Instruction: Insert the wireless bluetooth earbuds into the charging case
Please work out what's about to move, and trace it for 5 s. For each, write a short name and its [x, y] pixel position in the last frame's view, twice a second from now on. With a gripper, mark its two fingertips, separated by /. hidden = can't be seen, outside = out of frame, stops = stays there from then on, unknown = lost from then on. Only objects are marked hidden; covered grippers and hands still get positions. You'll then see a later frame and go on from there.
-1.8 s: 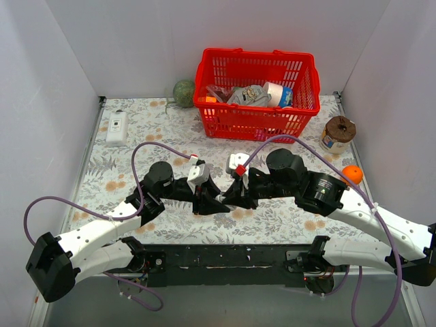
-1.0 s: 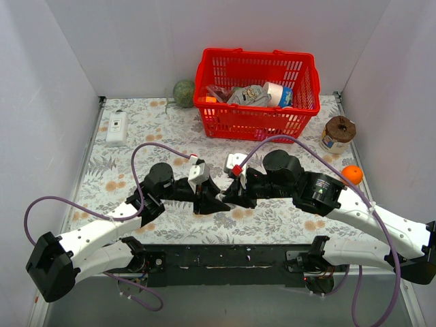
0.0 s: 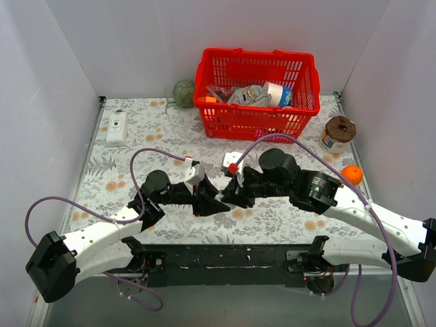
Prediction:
white charging case: [224, 200] [225, 201] [225, 201] [225, 198] [224, 194] [224, 193] [223, 192] [211, 177] hidden [186, 162] [184, 162]
robot's left gripper: [230, 203]/[230, 209] [230, 201]/[230, 207] [229, 204]/[229, 211] [229, 202]/[229, 208] [229, 196]/[229, 203] [228, 195]/[229, 202] [228, 195]/[229, 202] [220, 178]/[224, 181] [188, 170]/[192, 168] [186, 165]/[193, 161] [164, 172]/[180, 161]
robot's right gripper: [221, 198]/[222, 192] [221, 199]/[224, 188] [235, 172]/[237, 170] [230, 181]/[232, 178] [230, 182]/[234, 177] [231, 178]/[234, 174] [225, 188]/[228, 184] [245, 173]/[252, 167] [245, 189]/[252, 184] stops

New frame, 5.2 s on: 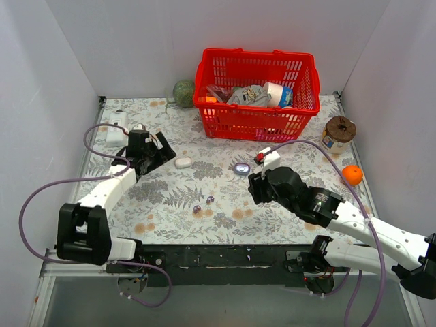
robot's left gripper: [156, 166]/[175, 154] [189, 173]/[206, 161] [221, 174]/[243, 171] [225, 171]/[247, 169] [232, 162]/[254, 158] [227, 157]/[249, 157] [230, 156]/[249, 160] [238, 160]/[252, 165] [232, 171]/[242, 175] [226, 194]/[232, 204] [226, 196]/[230, 207]
robot's right gripper: [249, 187]/[262, 180] [252, 182]/[271, 175] [261, 183]/[280, 177] [264, 186]/[282, 180] [264, 186]/[283, 180] [266, 186]/[285, 180] [267, 188]/[284, 182] [266, 188]/[284, 182] [267, 189]/[284, 183] [265, 191]/[281, 185] [265, 192]/[281, 186]

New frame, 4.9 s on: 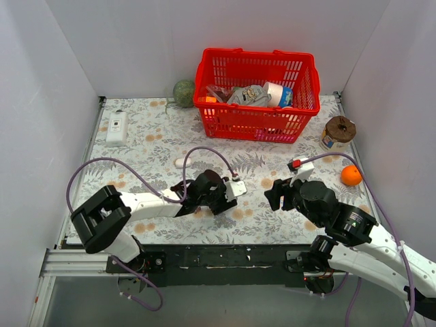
robot's left gripper: [225, 195]/[229, 207] [230, 196]/[233, 208] [226, 188]/[233, 211] [223, 144]/[248, 154] [228, 193]/[254, 187] [211, 203]/[235, 198] [218, 203]/[242, 197] [220, 203]/[242, 195] [219, 206]/[240, 199] [220, 206]/[237, 201] [220, 204]/[235, 199]

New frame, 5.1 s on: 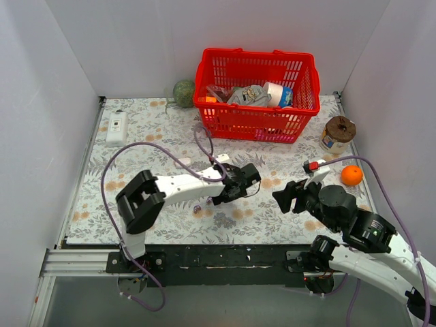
robot's left gripper: [219, 198]/[234, 193] [210, 174]/[226, 179] [221, 184]/[228, 203] [225, 186]/[231, 206] [226, 187]/[231, 207] [227, 186]/[232, 206] [225, 185]/[231, 205] stops
robot's right gripper: [273, 192]/[289, 186] [267, 186]/[283, 179] [249, 186]/[265, 174] [228, 197]/[242, 183] [222, 198]/[237, 185] [224, 195]/[239, 184] [228, 192]/[244, 182] [230, 191]/[247, 181] [222, 195]/[238, 184] [225, 191]/[242, 180] [231, 187]/[249, 177]

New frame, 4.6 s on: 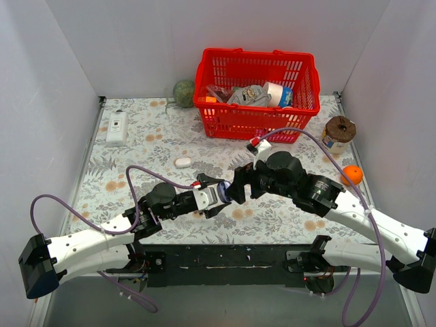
purple charging case: [225, 192] [225, 192] [226, 191] [227, 190] [233, 184] [241, 181] [240, 184] [235, 188] [234, 189] [234, 190] [224, 195]
robot's left gripper: [225, 183]/[231, 202] [225, 183]/[231, 202] [224, 183]/[231, 202] [224, 182]/[231, 201] [219, 172]/[233, 197] [220, 168]/[232, 193] [233, 190]/[233, 207] [234, 191]/[234, 204] [234, 191]/[235, 200] [235, 193]/[235, 200] [225, 198]/[226, 206]
robot's right gripper: [226, 190]/[243, 180] [231, 187]/[249, 177] [229, 188]/[236, 183] [232, 186]/[232, 186] [238, 175]/[238, 175] [248, 173]/[248, 173] [241, 178]/[241, 178] [237, 179]/[237, 179] [235, 180]/[235, 180] [236, 181]/[236, 181] [228, 183]/[237, 166]

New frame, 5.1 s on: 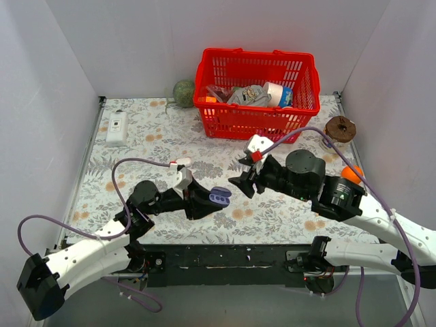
purple charging case: [220, 196] [198, 190] [195, 193] stops
robot's left gripper: [221, 199]/[222, 206] [201, 192]/[204, 199] [198, 196]/[201, 203] stops
robot's right gripper: [229, 177]/[239, 160] [232, 199]/[239, 193] [218, 197]/[224, 191] [216, 196]/[216, 196] [215, 203]/[215, 203] [213, 201]/[213, 201] [214, 192]/[214, 192] [216, 187]/[216, 187] [206, 195]/[209, 192] stops

